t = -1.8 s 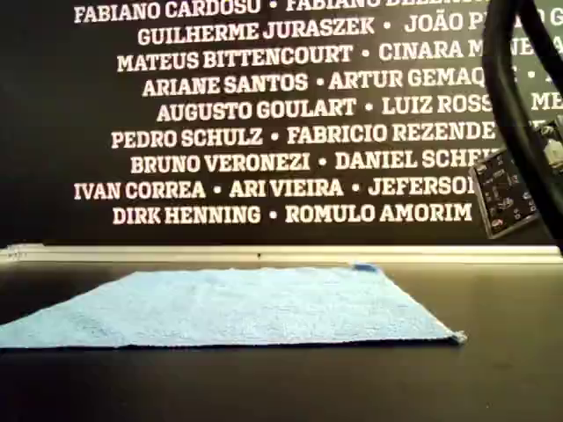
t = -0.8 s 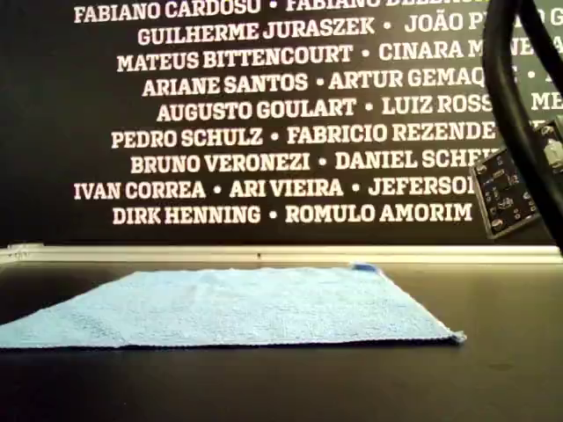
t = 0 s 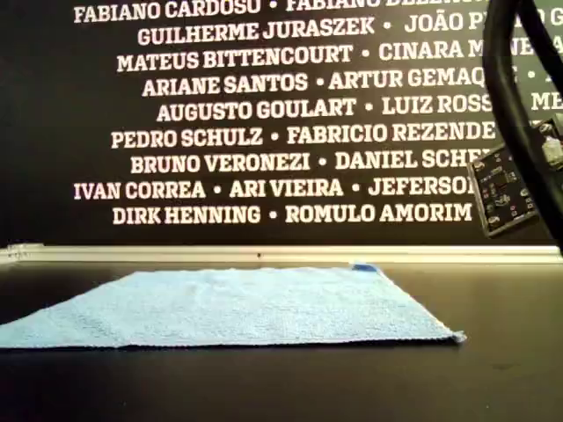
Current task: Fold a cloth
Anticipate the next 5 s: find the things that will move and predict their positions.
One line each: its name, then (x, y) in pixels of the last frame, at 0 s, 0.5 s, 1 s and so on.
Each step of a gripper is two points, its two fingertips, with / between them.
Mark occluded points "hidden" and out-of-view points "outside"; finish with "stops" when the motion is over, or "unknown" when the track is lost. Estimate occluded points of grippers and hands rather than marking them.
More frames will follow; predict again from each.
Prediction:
left gripper: outside outside outside outside outside (0, 338)/(16, 302) (0, 340)/(20, 303) (0, 342)/(26, 300) (7, 341)/(43, 294) (8, 334)/(43, 285) (7, 332)/(40, 284)
right gripper: outside outside (463, 173)/(457, 142) (447, 234)/(437, 201) (431, 295)/(417, 260) (423, 328)/(410, 290) (419, 336)/(405, 299) (415, 337)/(400, 301) (418, 331)/(402, 297) stops

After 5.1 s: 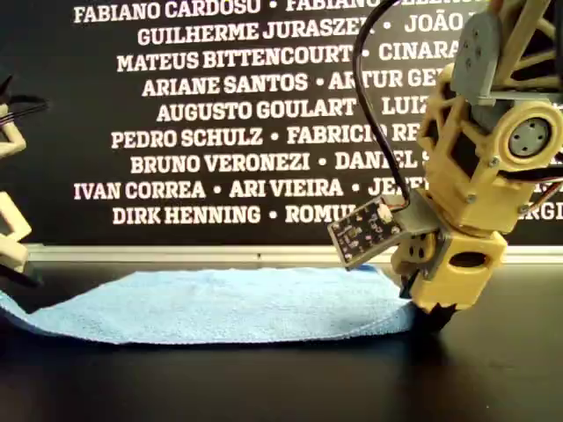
light blue cloth: (230, 307) (230, 307) (229, 307) (235, 302) (246, 302) (248, 293) (250, 284) (259, 282) (262, 277) (264, 268) (271, 268)
left gripper: (7, 332)/(40, 284) (7, 332)/(28, 309) (4, 334)/(11, 321) (0, 308)/(0, 297) (0, 280)/(4, 269) (56, 269)/(62, 258) (113, 258)/(120, 247) (136, 266)/(142, 258) (149, 254)/(155, 245) (146, 243)/(152, 233) (148, 258)/(153, 250)
right gripper: (418, 331)/(401, 296) (418, 331)/(410, 313) (420, 331)/(414, 319) (435, 307)/(431, 293) (413, 273)/(409, 262) (394, 258)/(389, 249) (374, 244)/(369, 236) (386, 249)/(381, 241) (388, 242)/(383, 235) (396, 231)/(391, 224) (402, 227)/(398, 220)

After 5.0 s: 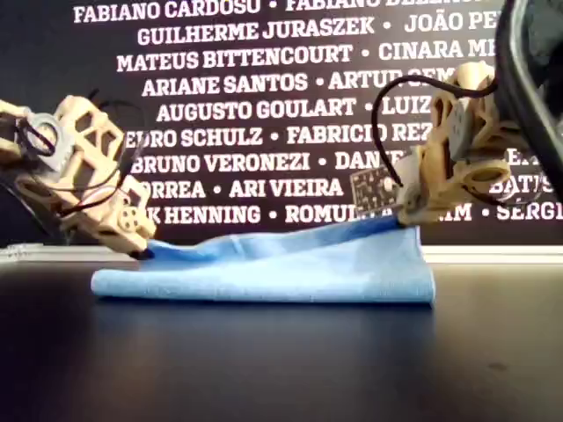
light blue cloth: (271, 268) (262, 286) stops
left gripper: (148, 258)/(153, 250) (152, 251)/(163, 224) outside outside outside outside outside (0, 290)/(29, 251) (33, 299)/(63, 260) (70, 302)/(96, 263) (99, 298)/(118, 257)
right gripper: (402, 227)/(398, 220) (404, 222)/(391, 207) outside outside outside (526, 159)/(510, 137) (503, 195)/(486, 170) (479, 230)/(462, 202) (444, 278)/(428, 248) (426, 307)/(411, 275) (420, 307)/(405, 275)

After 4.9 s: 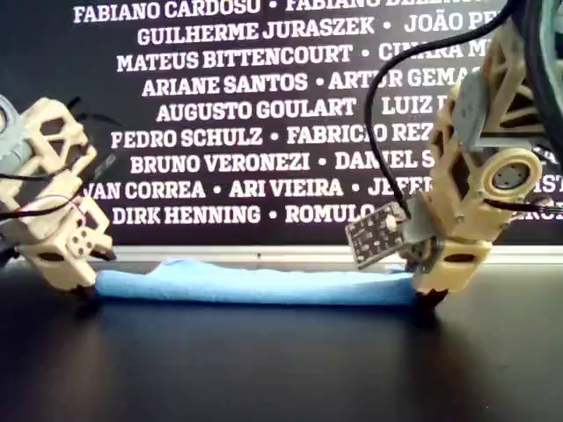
light blue cloth: (262, 286) (263, 286) (263, 286) (263, 286) (255, 276) (221, 283) (211, 296) (209, 308) (213, 313) (217, 317) (217, 317)
left gripper: (95, 298)/(115, 258) (114, 295)/(130, 253) (116, 296)/(126, 275) (117, 296)/(124, 283) (80, 285)/(87, 270) (24, 286)/(32, 271) (6, 301)/(14, 285) (0, 306)/(12, 287) (0, 269)/(25, 242) outside outside
right gripper: (421, 308)/(406, 275) (416, 306)/(402, 274) (415, 306)/(408, 288) (415, 302)/(409, 290) (410, 261)/(406, 251) (399, 268)/(395, 257) (406, 286)/(401, 274) (417, 300)/(410, 284) (428, 290)/(413, 263) (494, 193)/(474, 167) outside

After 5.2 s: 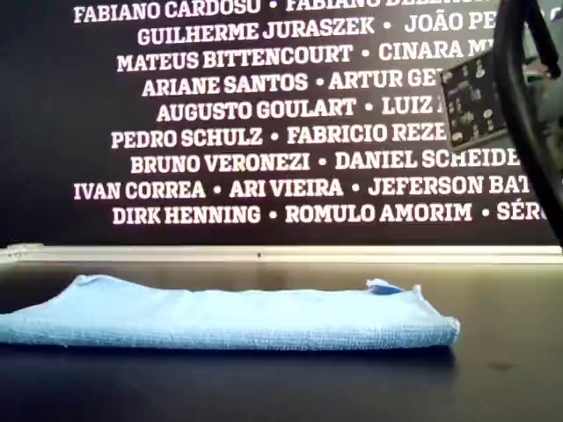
light blue cloth: (217, 317) (217, 317) (217, 317) (217, 317) (218, 318) (220, 318) (226, 317) (221, 304) (188, 301) (152, 297) (139, 304)
right gripper: outside (484, 258)/(465, 225) (461, 337)/(441, 298) (441, 350)/(415, 312) (427, 348)/(403, 321) (434, 331)/(421, 319) (454, 288)/(443, 278) (346, 224)/(337, 217) (207, 219)/(198, 212) (110, 214)/(102, 208) (64, 249)/(55, 242)

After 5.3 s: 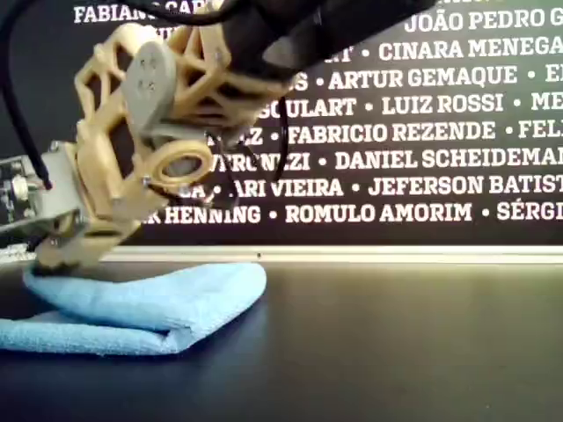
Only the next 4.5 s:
right gripper: (42, 276)/(33, 268) (140, 230)/(121, 216) (304, 150)/(284, 135) outside outside outside outside outside outside outside

